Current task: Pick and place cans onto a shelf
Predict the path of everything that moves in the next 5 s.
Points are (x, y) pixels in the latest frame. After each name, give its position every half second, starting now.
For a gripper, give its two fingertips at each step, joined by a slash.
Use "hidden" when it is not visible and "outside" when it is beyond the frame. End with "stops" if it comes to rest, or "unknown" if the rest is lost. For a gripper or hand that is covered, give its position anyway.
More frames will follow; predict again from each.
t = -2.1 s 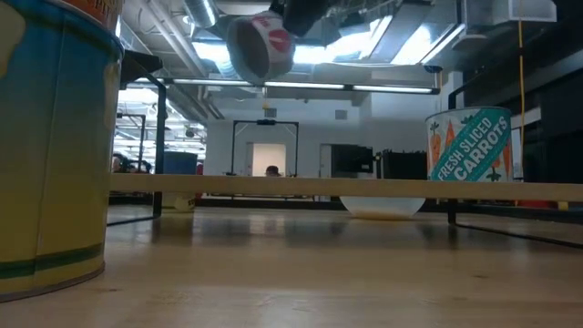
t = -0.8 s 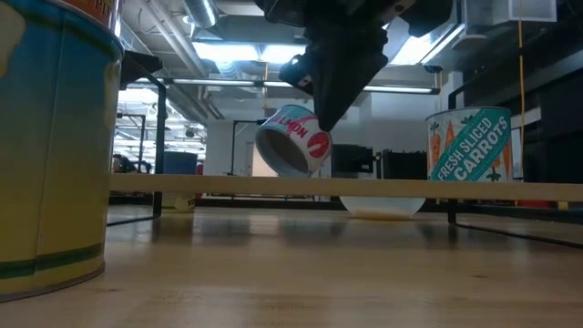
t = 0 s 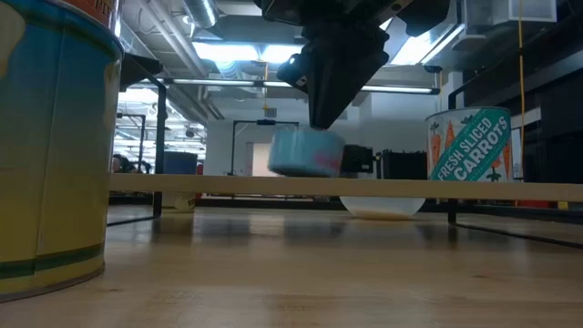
salmon can: (306, 152) (335, 151) (335, 153) (335, 153) (335, 153) (341, 151) (322, 147) (297, 142) (282, 142) (282, 149) (281, 156)
robot's right gripper: (322, 126)/(317, 129) (323, 126)/(316, 129) (316, 126)/(311, 133) (337, 124)/(339, 141) (340, 146)/(342, 161) (337, 153)/(337, 157) (291, 139)/(291, 140) (269, 131)/(267, 131) (262, 128)/(259, 128) stops

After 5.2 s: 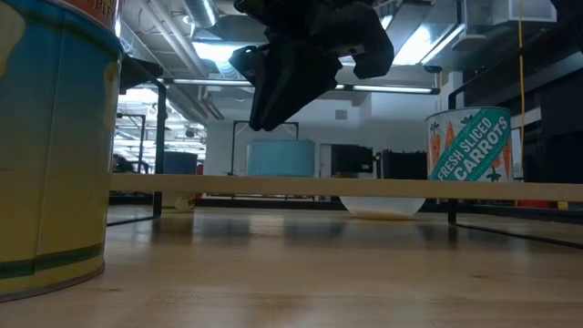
salmon can: (281, 159) (280, 160) (279, 161) (278, 161) (278, 161) (277, 161) (277, 161) (277, 161) (274, 161) (269, 159) (264, 157)
robot's right gripper: (265, 127)/(254, 127) (264, 127)/(253, 127) (265, 136)/(258, 135) (300, 140)/(292, 140) (315, 136)/(304, 137) (310, 149)/(300, 149) (303, 147)/(294, 147) (302, 151)/(295, 151) (291, 156)/(289, 156) (275, 141)/(274, 142) (263, 139)/(262, 141)

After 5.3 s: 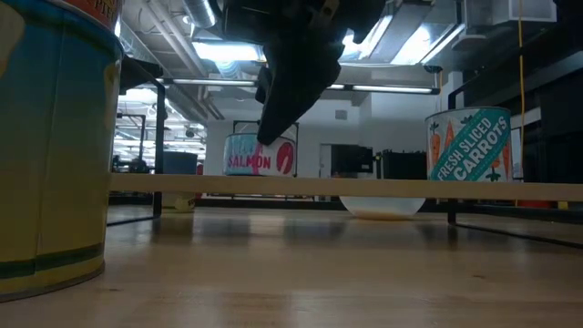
robot's left gripper: (162, 70)/(160, 68) (162, 70)/(160, 69) (162, 70)/(160, 68) (157, 42)/(154, 37) (133, 18)/(128, 9) outside outside outside outside outside outside
robot's right gripper: (263, 141)/(262, 143) (265, 139)/(262, 146) (265, 115)/(261, 124) (303, 26)/(294, 40) (359, 40)/(349, 49) (403, 41)/(392, 51) (402, 27)/(392, 37) (400, 24)/(390, 34) stops

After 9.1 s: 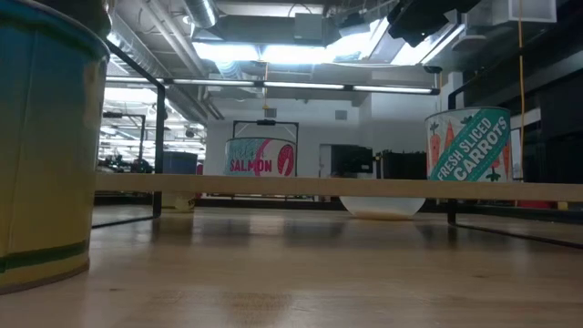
orange mushroom can: (73, 5) (125, 14) (166, 33) (168, 91) (169, 149) (164, 147) (178, 155) stops
robot's left gripper: outside outside outside (160, 95)/(160, 95) (160, 134)/(160, 134) (154, 132)/(152, 132) (166, 134)/(159, 133) (184, 106)/(177, 104) outside outside outside
robot's right gripper: (402, 23)/(392, 34) (402, 23)/(392, 34) (402, 23)/(392, 34) (402, 23)/(392, 34) (402, 23)/(391, 34) (402, 23)/(392, 34) (402, 23)/(392, 34) (402, 23)/(391, 34) outside outside outside

